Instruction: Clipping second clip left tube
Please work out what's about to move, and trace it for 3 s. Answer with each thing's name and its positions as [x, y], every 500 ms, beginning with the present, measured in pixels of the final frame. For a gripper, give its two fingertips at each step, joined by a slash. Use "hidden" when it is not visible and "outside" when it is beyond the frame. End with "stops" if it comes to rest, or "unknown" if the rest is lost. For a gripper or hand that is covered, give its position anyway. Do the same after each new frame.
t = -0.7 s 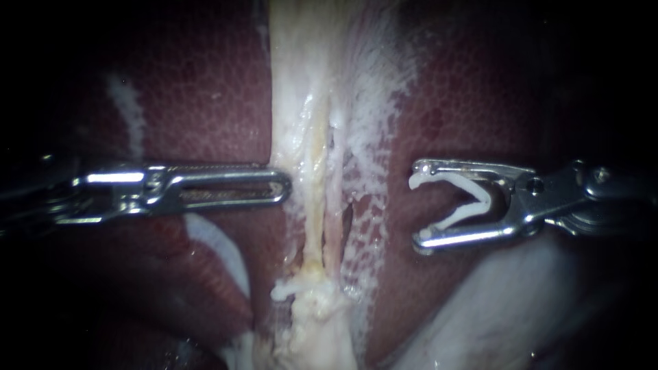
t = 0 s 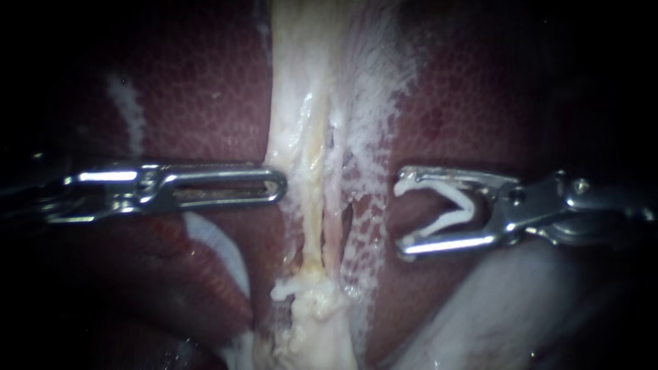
white surgical clip: [436, 214] [373, 255] [338, 261] [310, 270] [301, 271] [293, 271] [286, 271]
pale duct and tissue: [307, 170] [290, 165] [284, 170] stops
left gripper: [286, 182]/[285, 188] [260, 173]/[259, 179] [255, 182]/[254, 188] stops
right gripper: [398, 173]/[399, 249] [345, 225]/[335, 289] [315, 236]/[304, 296] [297, 245]/[273, 304] [283, 254]/[265, 297] [269, 263]/[257, 290] [258, 270]/[251, 285]

